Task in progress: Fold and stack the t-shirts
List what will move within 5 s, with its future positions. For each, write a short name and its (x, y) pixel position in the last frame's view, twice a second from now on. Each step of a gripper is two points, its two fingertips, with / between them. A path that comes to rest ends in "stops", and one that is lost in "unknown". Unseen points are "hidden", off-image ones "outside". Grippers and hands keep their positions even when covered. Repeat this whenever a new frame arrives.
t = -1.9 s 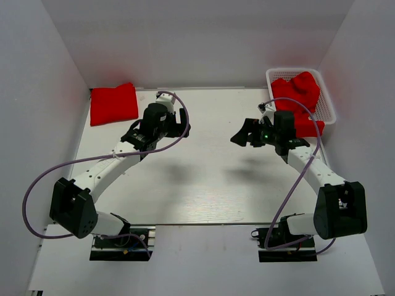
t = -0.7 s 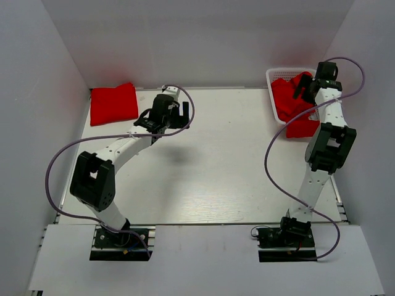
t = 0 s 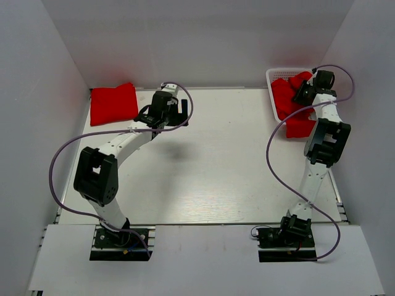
red t-shirt: (301, 96) (304, 85) (307, 73) (288, 75) (218, 128) (197, 144) (195, 144) (195, 145) (195, 146) (208, 129) (215, 92)
robot's left gripper: (169, 117)/(187, 118) (170, 116)/(189, 117) (171, 115)/(189, 115) (168, 115)/(186, 114) (145, 132)/(165, 126) (151, 148)/(171, 143) (158, 126)/(176, 123) (161, 118)/(178, 116) (174, 117)/(174, 117) (160, 92)/(160, 92) (132, 61)/(132, 61)
robot's right gripper: (291, 100)/(296, 101) (299, 88)/(299, 88) (324, 43)/(324, 43) (304, 33)/(304, 33) (226, 90)/(227, 89) (221, 137)/(233, 135) (221, 155)/(234, 152) (218, 168)/(232, 160) (223, 162)/(223, 161) (244, 129)/(244, 129) (282, 67)/(282, 67)

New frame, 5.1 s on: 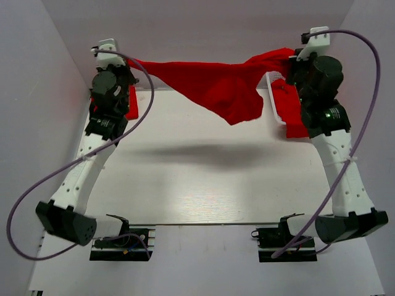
red t-shirt: (216, 85) (191, 114) (195, 103) (203, 127) (203, 145) (201, 152) (201, 152) (202, 152) (216, 146) stops
robot's left gripper: (123, 58)/(123, 58) (70, 73)/(70, 73) (85, 75)/(85, 75) (51, 74)/(51, 74) (122, 116)/(129, 113) (124, 117)/(142, 110) (154, 129)/(170, 126) (157, 142)/(173, 138) (178, 148)/(194, 145) (139, 151)/(155, 143) (124, 169)/(141, 158)
robot's right gripper: (293, 60)/(293, 60) (323, 66)/(323, 66) (317, 65)/(317, 65) (346, 61)/(346, 61) (272, 89)/(277, 87) (247, 96)/(265, 92) (230, 148)/(244, 146) (231, 129)/(246, 131) (228, 103)/(241, 105) (227, 87)/(242, 84) (229, 119)/(244, 114)

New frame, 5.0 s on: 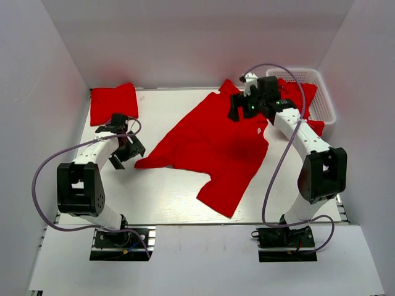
red t-shirt: (218, 145) (218, 145) (218, 146) (218, 145) (217, 143) (215, 137) (208, 117) (211, 103) (214, 129) (208, 157) (209, 151)
robot's left gripper: (124, 167)/(141, 156) (135, 168)/(141, 164) (142, 169)/(142, 169) (142, 162)/(142, 162) (139, 160)/(139, 160) (137, 149)/(137, 149) (124, 101)/(124, 101) (100, 70)/(100, 70) (49, 69)/(49, 69) (125, 93)/(125, 93) (152, 110)/(152, 110)
robot's right gripper: (228, 116)/(244, 111) (232, 130)/(248, 125) (228, 165)/(244, 159) (221, 209)/(235, 198) (224, 207)/(229, 202) (233, 169)/(233, 169) (258, 86)/(258, 86) (303, 52)/(303, 52) (393, 30)/(393, 30) (267, 48)/(267, 48) (249, 95)/(249, 95)

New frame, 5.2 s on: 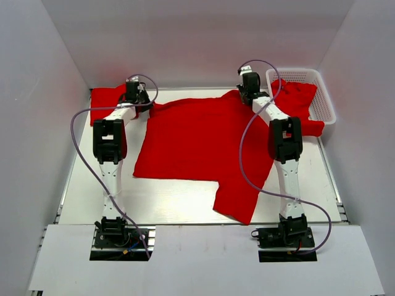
red t-shirt: (210, 149) (210, 148) (205, 141) (204, 141) (205, 147) (205, 150) stops
robot's left gripper: (153, 106)/(153, 106) (152, 98)/(152, 98) (145, 86)/(145, 86) (150, 91)/(150, 91) (148, 108)/(148, 108) (145, 109)/(145, 109) (131, 120)/(147, 112) (141, 98)/(156, 91) (146, 113)/(161, 107) (143, 103)/(158, 104) (145, 108)/(156, 111)
robot's right gripper: (248, 96)/(248, 96) (254, 83)/(254, 83) (258, 81)/(258, 81) (253, 87)/(253, 87) (254, 112)/(254, 112) (252, 132)/(252, 132) (245, 143)/(262, 143) (237, 126)/(253, 127) (232, 123)/(247, 125) (234, 123)/(249, 125) (236, 127)/(251, 128)

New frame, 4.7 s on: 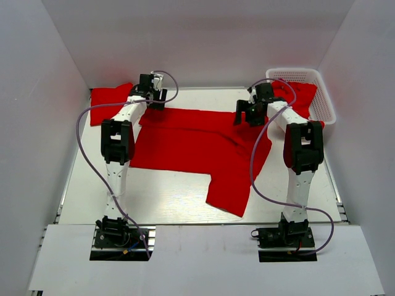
robot's left gripper: (147, 104)/(161, 108) (144, 110)/(151, 112) (150, 108)/(151, 108) (147, 106)/(147, 106) (142, 101)/(143, 100) (135, 98)/(147, 89) (161, 113)/(175, 110) (149, 120)/(166, 116) (145, 130)/(162, 125) stops
robot's right gripper: (234, 124)/(250, 126) (237, 128)/(252, 130) (241, 129)/(251, 131) (249, 131)/(249, 131) (249, 131)/(249, 131) (249, 131)/(250, 131) (239, 128)/(255, 126) (224, 153)/(239, 146) (225, 152)/(241, 149) (239, 147)/(241, 146) (237, 148)/(237, 148)

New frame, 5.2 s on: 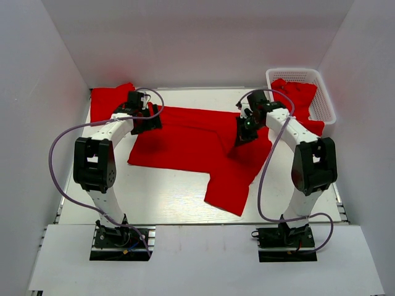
red t-shirt: (204, 149) (204, 149) (204, 149) (204, 149) (207, 148) (210, 140) (210, 135) stops
robot's left gripper: (144, 132)/(161, 128) (144, 133)/(161, 129) (147, 129)/(164, 126) (154, 123)/(170, 120) (153, 122)/(168, 119) (151, 121)/(166, 116) (151, 119)/(166, 115) (134, 149)/(151, 142) (142, 155)/(147, 153) (146, 159)/(146, 159) (136, 172)/(151, 164)
robot's right gripper: (235, 146)/(235, 146) (235, 153)/(240, 154) (233, 147)/(248, 147) (230, 136)/(245, 137) (230, 140)/(245, 145) (235, 128)/(250, 131) (237, 122)/(251, 122) (242, 144)/(259, 146) (243, 151)/(260, 155) (244, 163)/(261, 167) (240, 176)/(257, 180)

